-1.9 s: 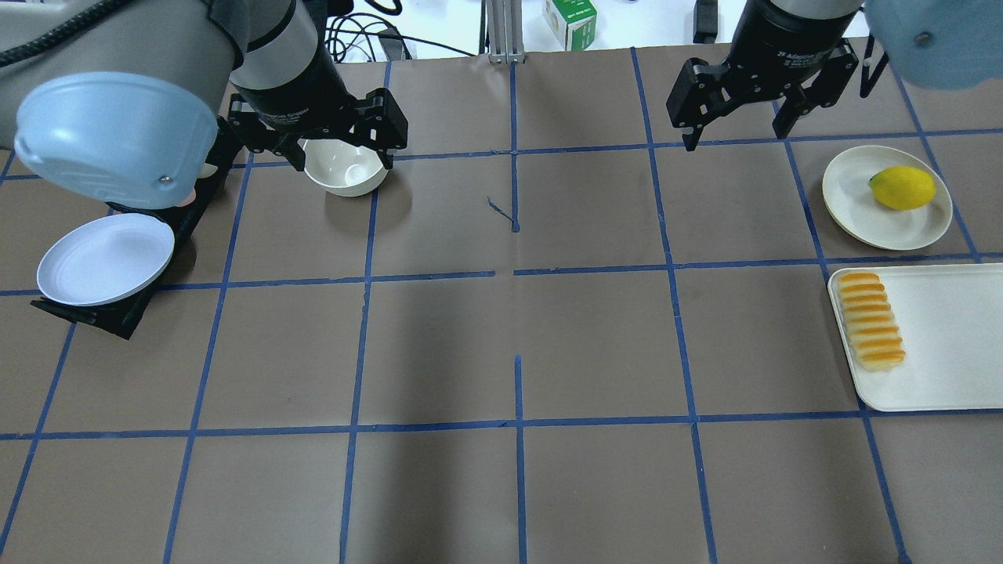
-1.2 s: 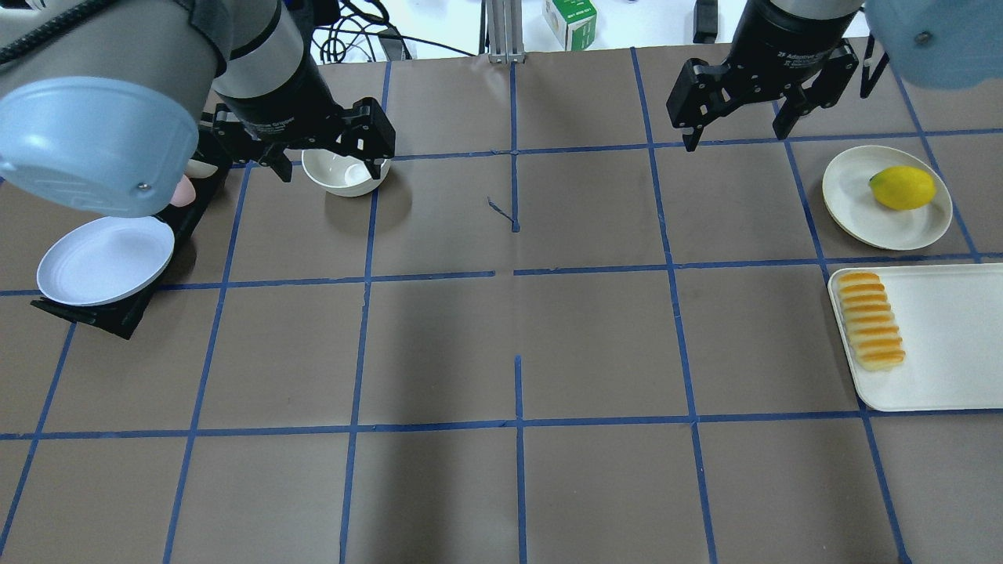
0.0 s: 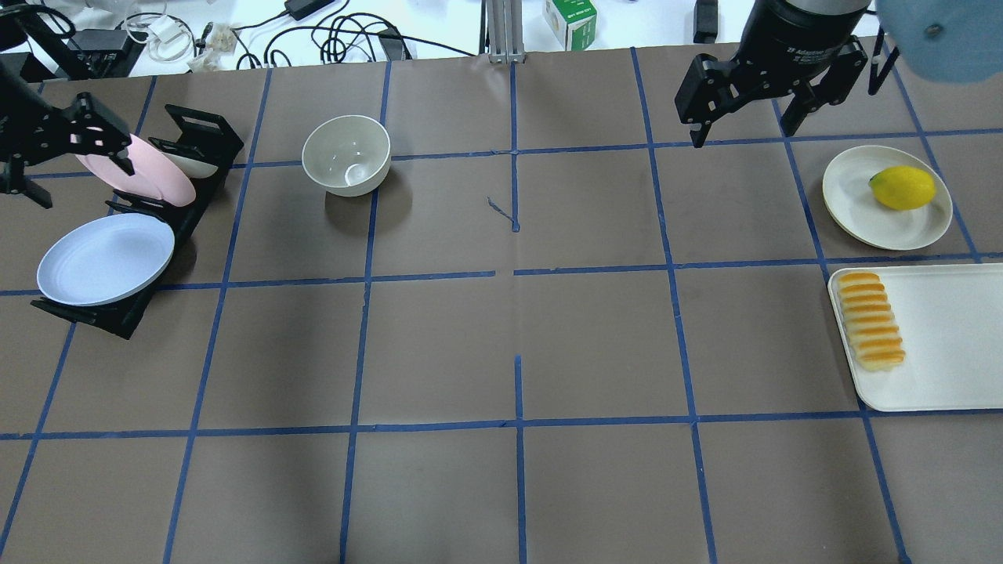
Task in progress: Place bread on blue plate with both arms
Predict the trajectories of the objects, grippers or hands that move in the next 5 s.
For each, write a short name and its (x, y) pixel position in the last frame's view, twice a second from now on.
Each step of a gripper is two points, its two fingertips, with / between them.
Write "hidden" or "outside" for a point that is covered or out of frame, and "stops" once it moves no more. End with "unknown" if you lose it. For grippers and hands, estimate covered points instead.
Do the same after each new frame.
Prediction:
ridged golden bread: (871, 320) (871, 320) (871, 320) (871, 320) (872, 320) (876, 320) (877, 318) (877, 314) (879, 310) (881, 305) (883, 297)
robot's left gripper: (53, 203)/(128, 173) (9, 252)/(72, 222) (21, 274)/(75, 251) (38, 287)/(70, 273) (53, 281)/(55, 280) (41, 280)/(42, 280) (17, 279)/(17, 279) (33, 284)/(36, 283) (42, 288)/(51, 283) (43, 281)/(43, 281) (14, 278)/(14, 278)
robot's right gripper: (697, 142)/(780, 133) (750, 193)/(823, 186) (830, 273)/(897, 273) (836, 311)/(899, 309) (839, 316)/(900, 312) (852, 325)/(912, 322) (866, 328)/(892, 327) (874, 317)/(882, 317) (879, 309)/(887, 308) stops

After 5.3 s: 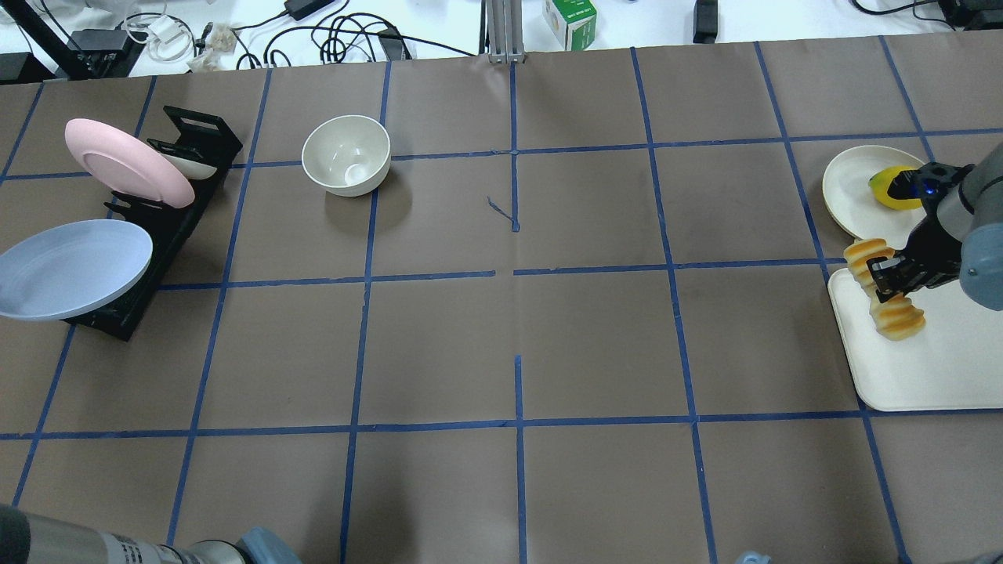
blue plate: (71, 269) (180, 256) (334, 265) (484, 277) (499, 300) (507, 298) stops
ridged golden bread: (884, 288) (868, 234) (836, 215) (803, 198) (756, 212) (697, 215) (646, 222) (574, 246) (526, 282) (515, 302) (521, 301)
robot's left gripper: outside (110, 268)/(110, 268) (309, 226)/(309, 226) (426, 251)/(426, 251) (446, 277)/(446, 277) (458, 268)/(458, 268) (436, 223)/(463, 233) (358, 190)/(415, 198) (286, 173)/(359, 175) (273, 181)/(349, 183) (274, 183)/(350, 185)
robot's right gripper: (881, 297)/(888, 296) (867, 243)/(874, 242) (845, 211)/(852, 210) (803, 206)/(810, 205) (751, 220)/(758, 220) (701, 227)/(708, 227) (650, 228)/(656, 228) (574, 252)/(580, 252) (510, 296)/(517, 297) (491, 290)/(536, 298) (538, 229)/(598, 235)

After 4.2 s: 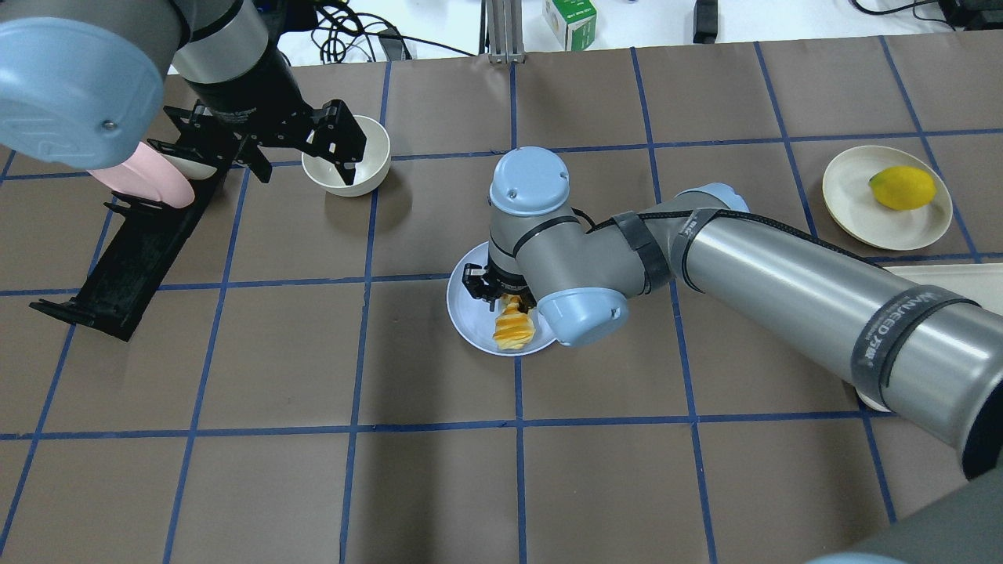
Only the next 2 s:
robot's right gripper: (497, 304)/(522, 308) (502, 257)/(559, 266) (590, 210)/(653, 211) (668, 190)/(745, 189) (683, 215)/(764, 213)

